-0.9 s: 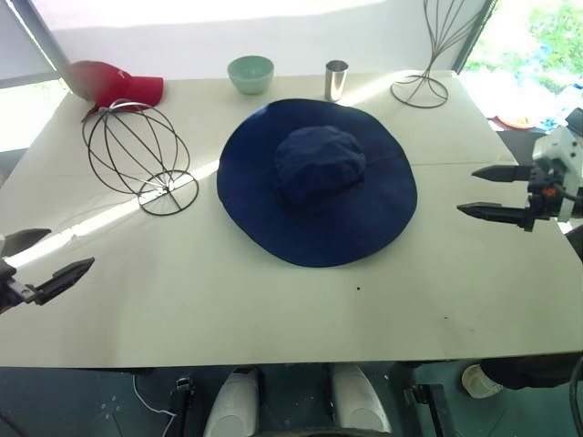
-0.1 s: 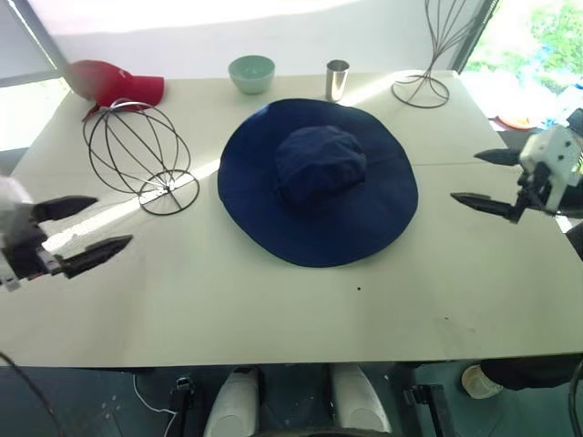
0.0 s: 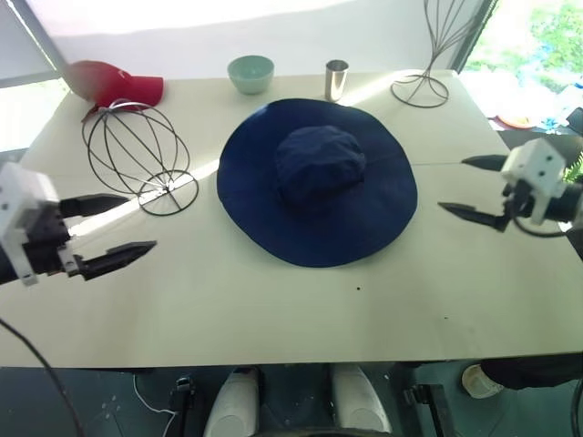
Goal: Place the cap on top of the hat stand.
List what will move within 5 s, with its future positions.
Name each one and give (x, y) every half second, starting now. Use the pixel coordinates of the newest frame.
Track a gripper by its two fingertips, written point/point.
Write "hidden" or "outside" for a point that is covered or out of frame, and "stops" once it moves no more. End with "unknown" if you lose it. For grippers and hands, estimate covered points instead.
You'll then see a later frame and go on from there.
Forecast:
navy blue wide-brimmed hat: (316, 182) (316, 182) (316, 182) (309, 172) (260, 120) (188, 76) (98, 67) (79, 113) (77, 144) (79, 144) (71, 135)
left gripper: (129, 198)/(157, 242) (199, 201)/(210, 247) (204, 195)/(216, 241) (190, 184)/(210, 229) (123, 172)/(159, 204) (62, 178)/(108, 199) (13, 195)/(64, 208) (0, 198)/(41, 209) (0, 206)/(28, 217) outside outside
right gripper: (461, 161)/(437, 203) (413, 223)/(399, 266) (372, 206)/(366, 249) (357, 201)/(354, 219) (332, 127)/(331, 133) (273, 64)/(273, 70) (181, 46)/(181, 52) (161, 115)/(161, 121) (148, 139)/(149, 145) (146, 132)/(147, 139) (135, 115)/(136, 122)

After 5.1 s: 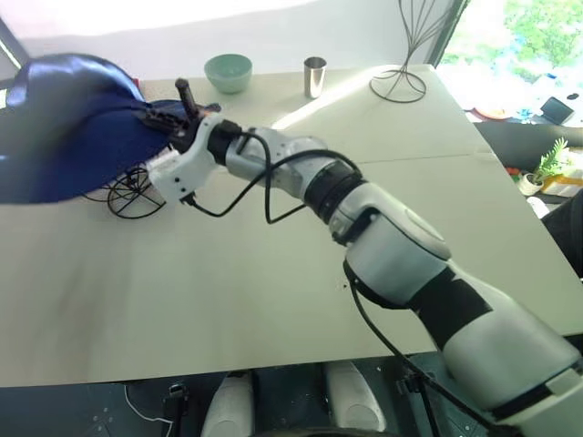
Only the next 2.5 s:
navy blue wide-brimmed hat: (69, 133) (79, 153) (99, 165) (104, 178) stops
right gripper: (133, 112)/(134, 118) (125, 151)/(127, 156) (157, 154)/(159, 160) (162, 175)/(164, 180) (173, 188)/(175, 204) (237, 190)/(242, 224)

